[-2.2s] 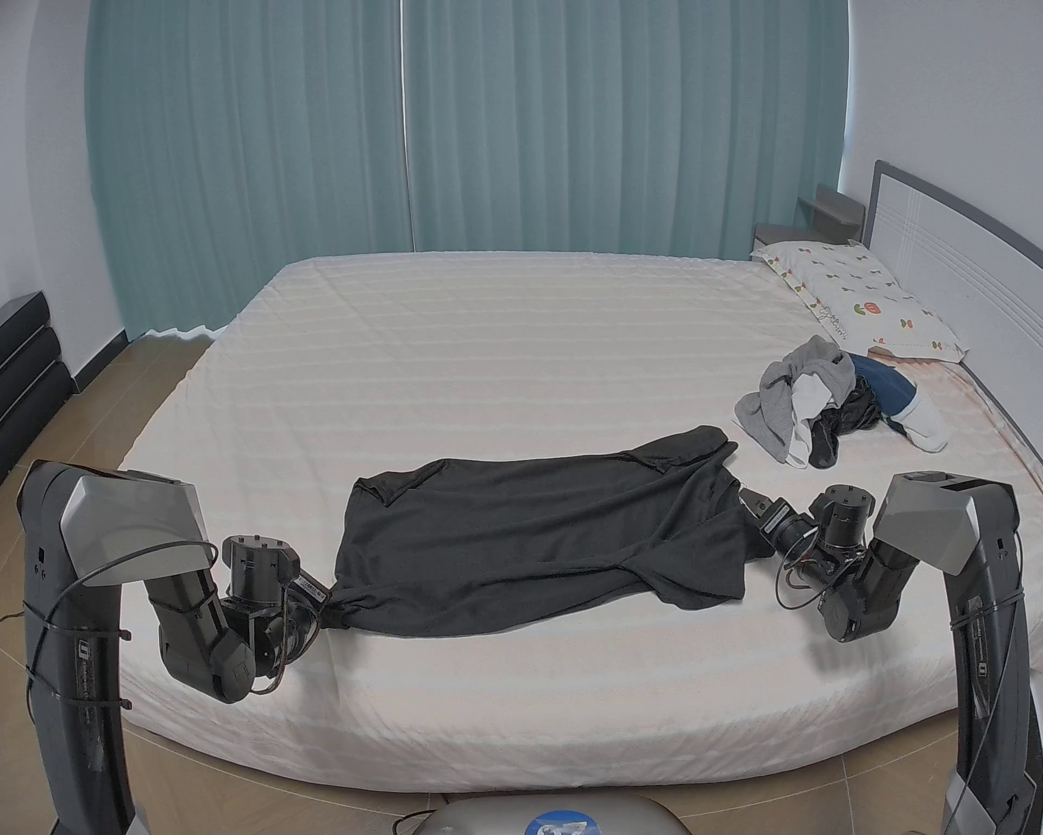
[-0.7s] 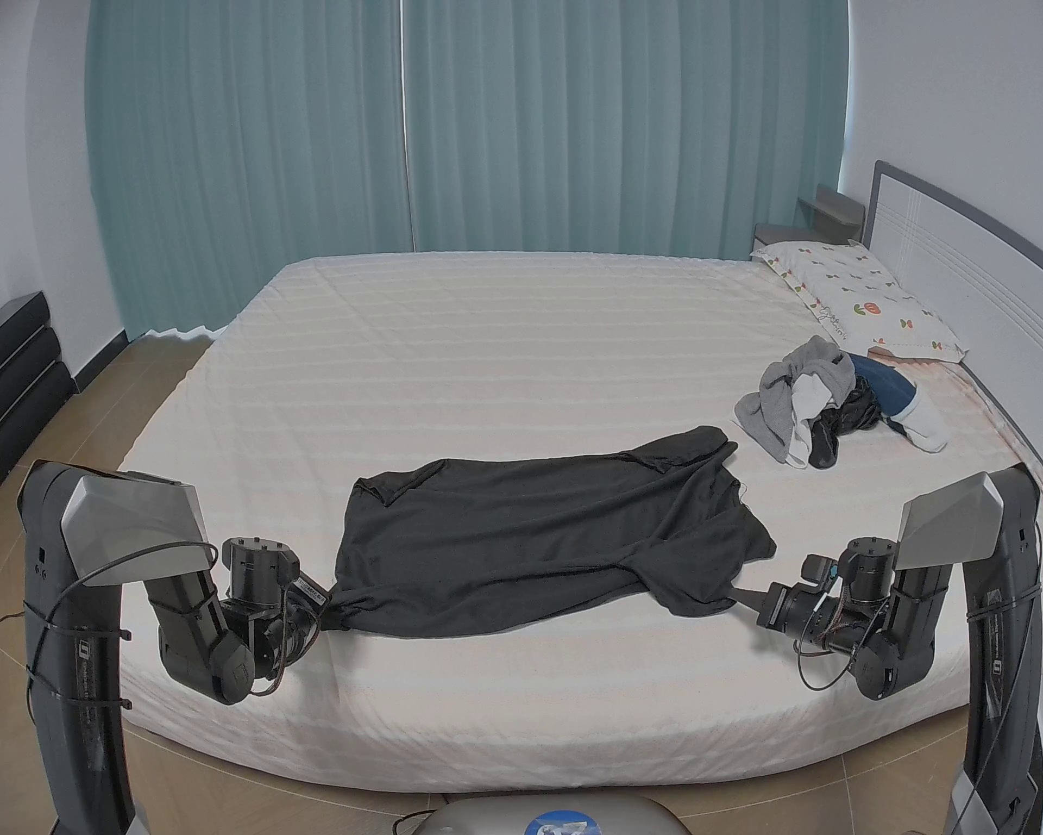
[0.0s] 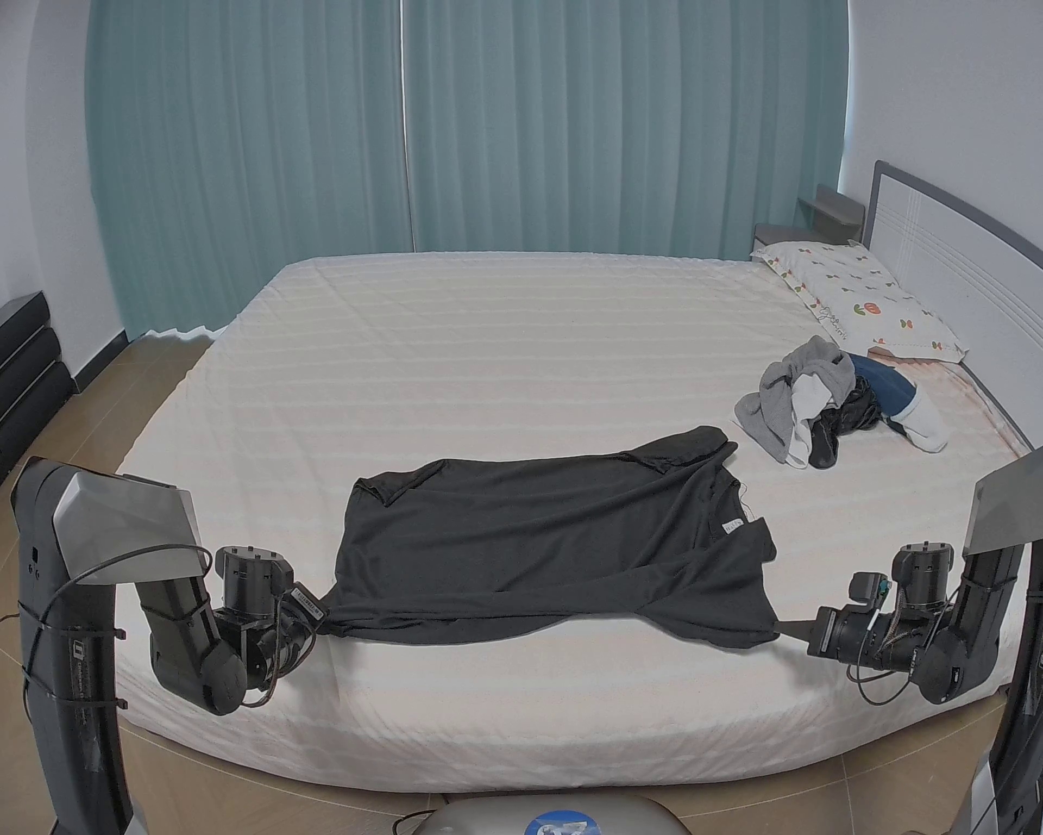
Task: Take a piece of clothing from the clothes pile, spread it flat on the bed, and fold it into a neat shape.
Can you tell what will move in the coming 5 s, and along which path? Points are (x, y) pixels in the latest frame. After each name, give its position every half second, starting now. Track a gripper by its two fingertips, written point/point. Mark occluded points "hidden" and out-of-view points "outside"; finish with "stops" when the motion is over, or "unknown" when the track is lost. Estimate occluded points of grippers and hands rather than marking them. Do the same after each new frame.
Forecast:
black T-shirt: (552, 543) (555, 565) (555, 585) (559, 598) stops
robot's left gripper: (306, 612)/(309, 609) (294, 652)/(297, 650) (286, 689)/(290, 688) (286, 719)/(291, 719) (262, 712)/(331, 708) (262, 690)/(331, 679) (278, 675)/(341, 651) (297, 649)/(343, 605) stops
robot's right gripper: (779, 618)/(781, 619) (801, 663)/(804, 662) (816, 712)/(819, 711) (823, 739)/(825, 737) (821, 725)/(824, 723) (816, 720)/(825, 715) (790, 697)/(843, 680) (771, 648)/(819, 654) (801, 658)/(804, 659) (811, 681)/(814, 681) (793, 648)/(840, 654)

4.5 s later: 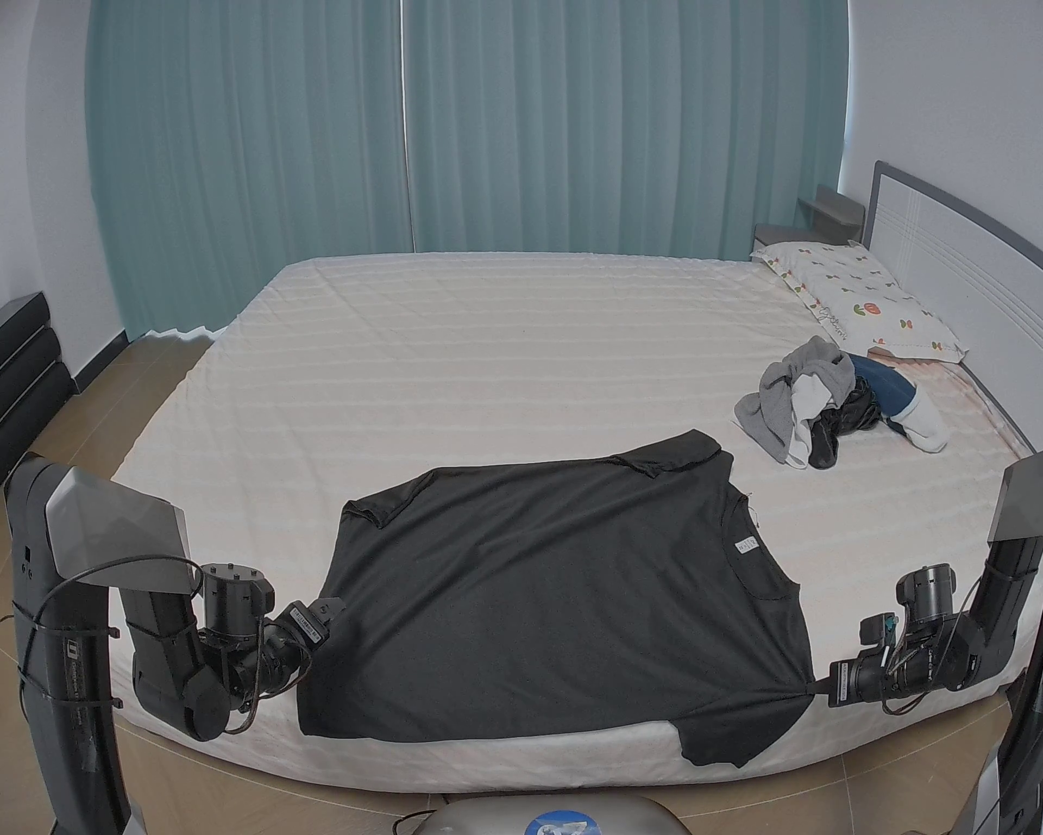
black T-shirt: (562, 603) (562, 603) (562, 603) (570, 607) (587, 613) (570, 615) (544, 620) (535, 632) (537, 649) stops
robot's left gripper: (295, 647)/(340, 603) (295, 642)/(340, 598) (288, 635)/(332, 592) (281, 630)/(323, 585) (298, 636)/(341, 589) (313, 636)/(356, 588) (307, 627)/(350, 578) (306, 613)/(347, 563) (304, 591)/(345, 541) (316, 552)/(360, 504) (314, 571)/(360, 527)
robot's right gripper: (811, 681)/(814, 681) (793, 648)/(840, 654) (784, 606)/(828, 627) (784, 606)/(827, 627) (783, 606)/(827, 626) (781, 605)/(825, 626) (780, 606)/(825, 626) (779, 608)/(824, 628) (770, 604)/(813, 630) (756, 595)/(795, 629) (747, 598)/(786, 633)

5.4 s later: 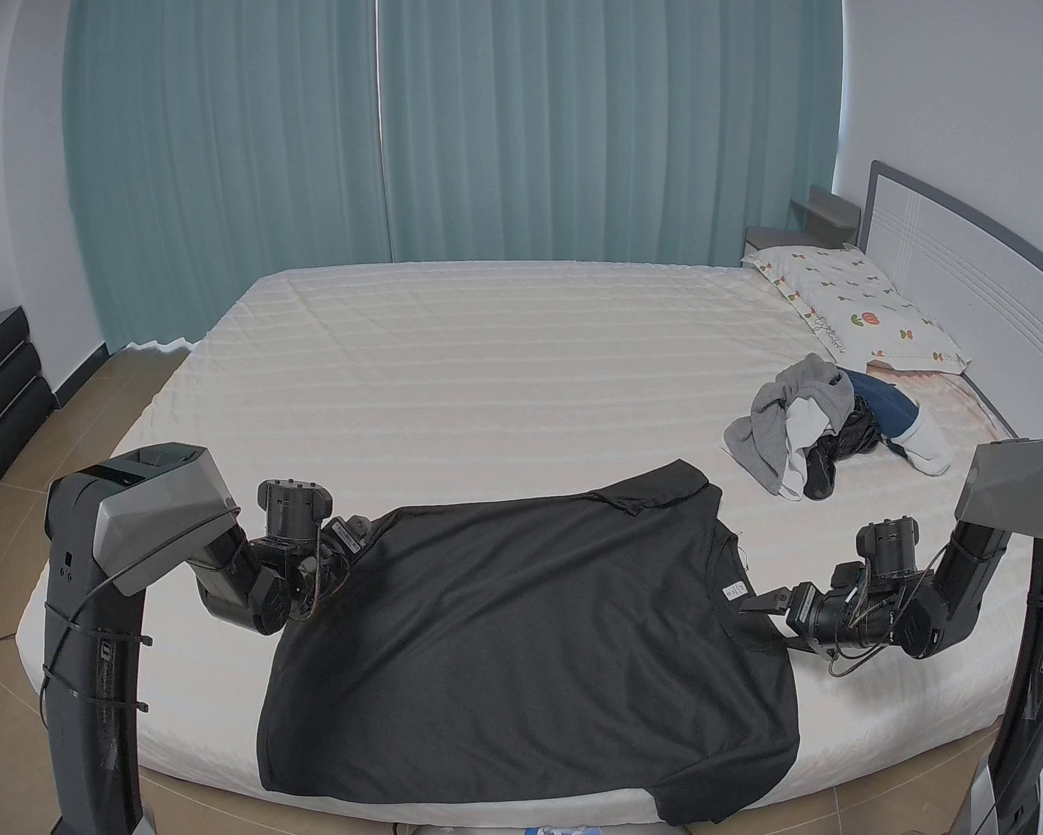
robot's left gripper: (321, 567)/(367, 524) (331, 558)/(362, 529) (327, 518)/(329, 515) (315, 512)/(317, 510) (301, 527)/(327, 491) (284, 519)/(311, 466) (303, 531)/(334, 478) (333, 548)/(372, 500) (305, 509)/(331, 455) (279, 511)/(300, 456) (286, 523)/(303, 464)
robot's right gripper: (745, 600)/(785, 634) (744, 601)/(784, 635) (744, 602)/(784, 636) (744, 603)/(784, 636) (744, 603)/(784, 637) (744, 604)/(784, 637) (744, 605)/(784, 638) (742, 606)/(783, 638) (742, 606)/(783, 639) (742, 605)/(782, 638) (732, 544)/(770, 591)

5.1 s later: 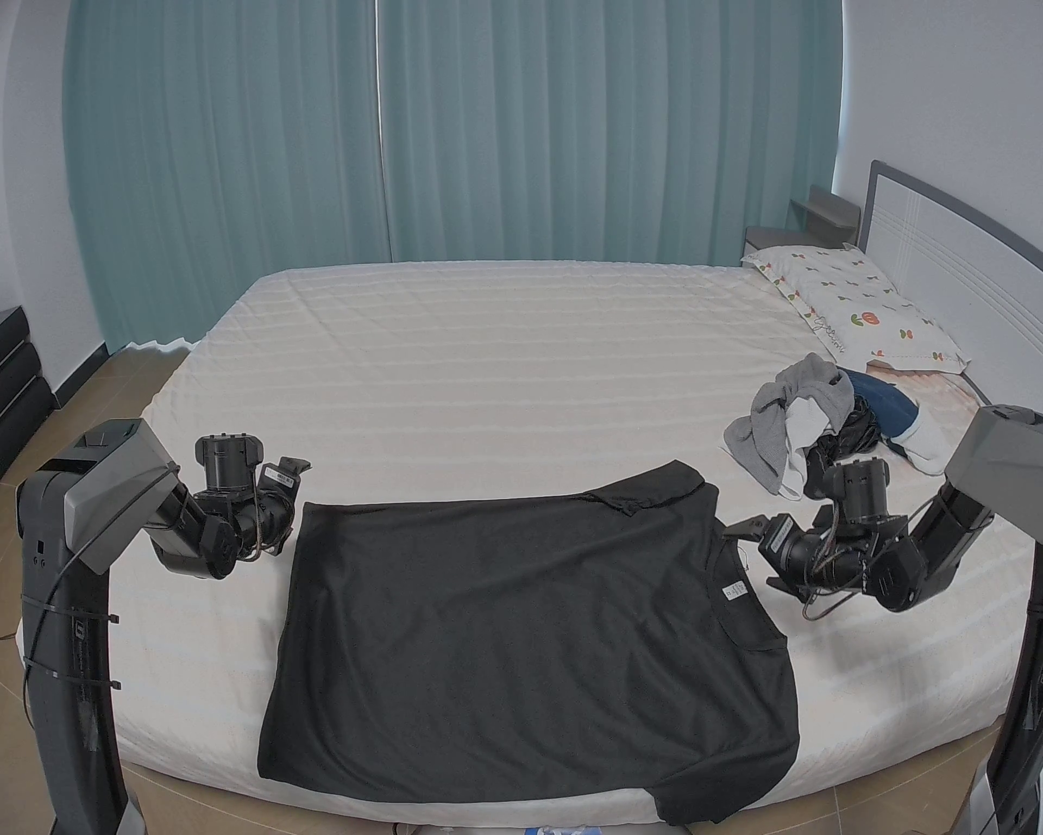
robot's right gripper: (729, 526)/(769, 573) (666, 478)/(711, 522) (636, 464)/(682, 506) (627, 463)/(670, 503) (636, 400)/(671, 440) (657, 379)/(690, 420) (692, 424)/(729, 460) (686, 454)/(725, 489) (705, 465)/(707, 467) (704, 455)/(707, 457) (694, 456)/(735, 488)

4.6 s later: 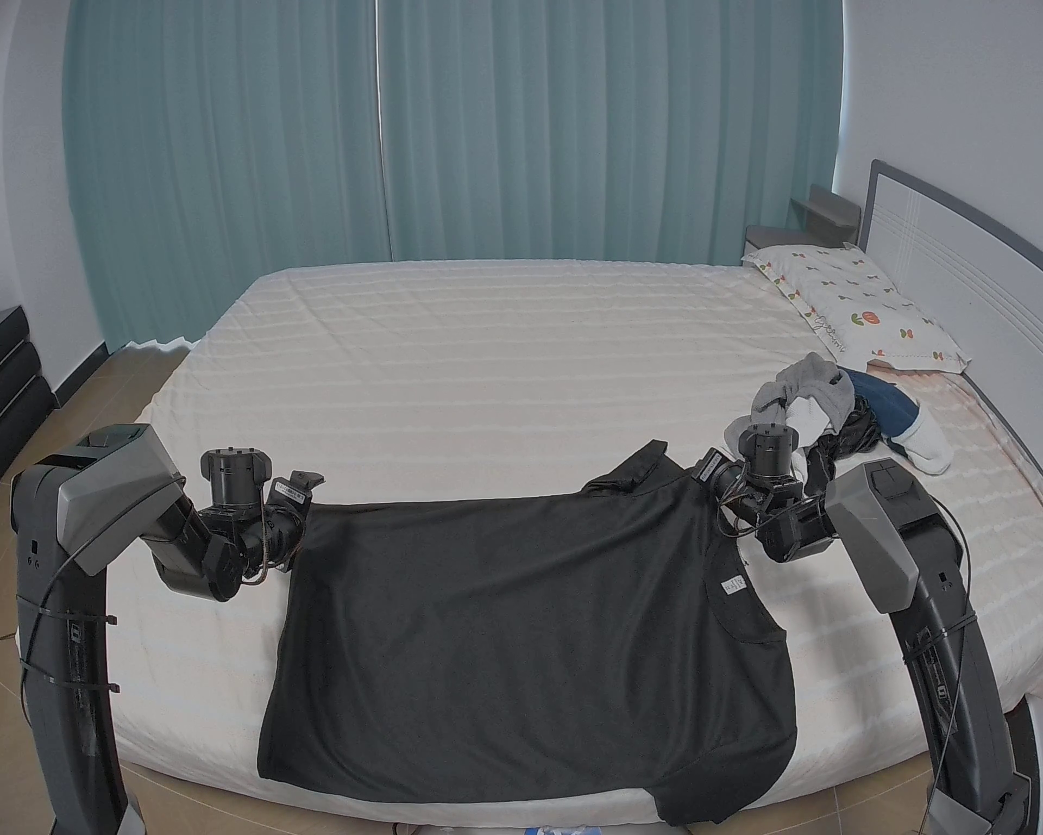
robot's right gripper: (703, 457)/(709, 462) (701, 463)/(743, 496) (732, 533)/(774, 566) (730, 553)/(768, 589) (736, 568)/(757, 588) (762, 584)/(764, 586) (779, 587)/(781, 589) (781, 588)/(783, 590) (743, 572)/(783, 601) (763, 597)/(765, 599) (774, 598)/(776, 600)

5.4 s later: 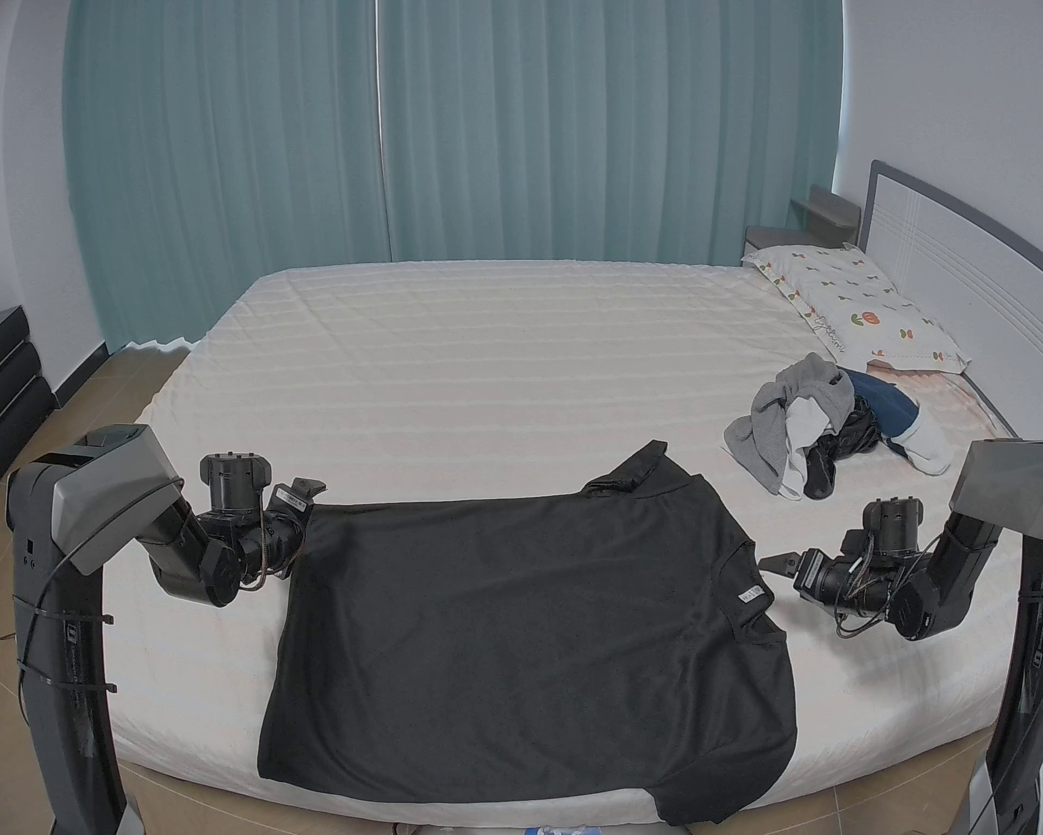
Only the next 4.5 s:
black T-shirt: (533, 644) (533, 644) (532, 631) (531, 606) (531, 598) (531, 589) stops
robot's left gripper: (301, 547)/(323, 487) (290, 550)/(316, 488) (287, 618)/(317, 556) (278, 646)/(319, 596) (265, 665)/(320, 642) (270, 692)/(329, 678) (280, 702)/(342, 692) (283, 701)/(345, 690) (283, 694)/(342, 674) (287, 695)/(332, 681)
robot's right gripper: (764, 558)/(805, 587) (773, 547)/(816, 579) (768, 589)/(807, 631) (764, 594)/(803, 634) (749, 572)/(790, 609) (746, 604)/(786, 639) (746, 612)/(787, 646) stops

